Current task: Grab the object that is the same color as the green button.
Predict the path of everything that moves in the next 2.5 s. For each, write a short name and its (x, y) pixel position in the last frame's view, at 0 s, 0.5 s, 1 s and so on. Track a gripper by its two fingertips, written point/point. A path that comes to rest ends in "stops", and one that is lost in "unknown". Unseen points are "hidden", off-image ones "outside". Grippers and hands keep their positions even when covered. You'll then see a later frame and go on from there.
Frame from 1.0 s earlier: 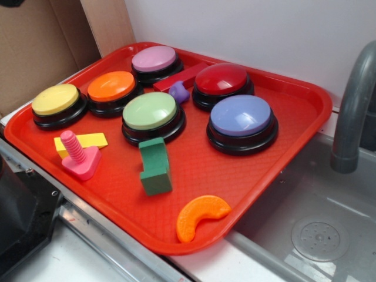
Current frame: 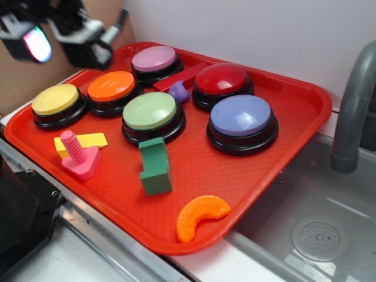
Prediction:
green arch block: (155, 166) (155, 166) (157, 168) (159, 169) (150, 144) (141, 119)
robot's right gripper: (50, 63)/(98, 65) (116, 137)/(169, 127) (142, 179)/(194, 165) (154, 187)/(193, 175) (145, 178)/(185, 174) (133, 117)/(168, 126)

